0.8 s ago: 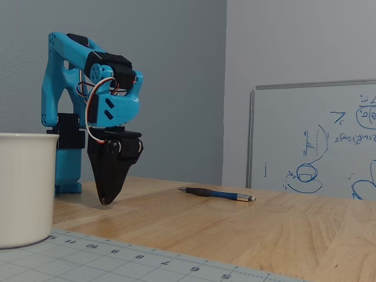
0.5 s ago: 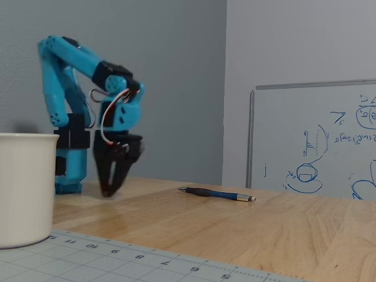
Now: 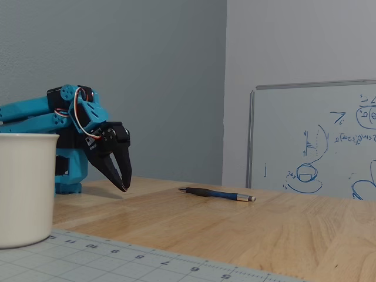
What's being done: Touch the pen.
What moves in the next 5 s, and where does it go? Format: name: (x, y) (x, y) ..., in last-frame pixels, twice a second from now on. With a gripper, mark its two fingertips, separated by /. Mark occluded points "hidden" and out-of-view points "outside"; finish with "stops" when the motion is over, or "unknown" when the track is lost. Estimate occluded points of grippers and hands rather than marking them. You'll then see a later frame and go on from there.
black robot gripper: (125, 192)/(128, 189) (139, 174)/(142, 171) (160, 155)/(162, 152) (201, 147)/(204, 143) (226, 188)/(229, 184) (233, 205)/(236, 202) (219, 157)/(222, 153) (203, 129)/(206, 125) (191, 155)/(195, 153) (178, 196)/(182, 195) (183, 206)/(186, 204)

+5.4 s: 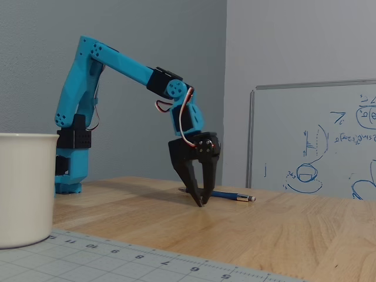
black robot gripper: (201, 206)/(204, 204) (207, 159)/(211, 155) (207, 166)/(211, 163) (207, 183)/(211, 181) (213, 188)/(217, 186) (214, 191)/(218, 189) (218, 188)/(222, 185) (215, 193)/(219, 191) (213, 196)/(217, 194) (221, 192)/(224, 189) (221, 191)/(224, 188)

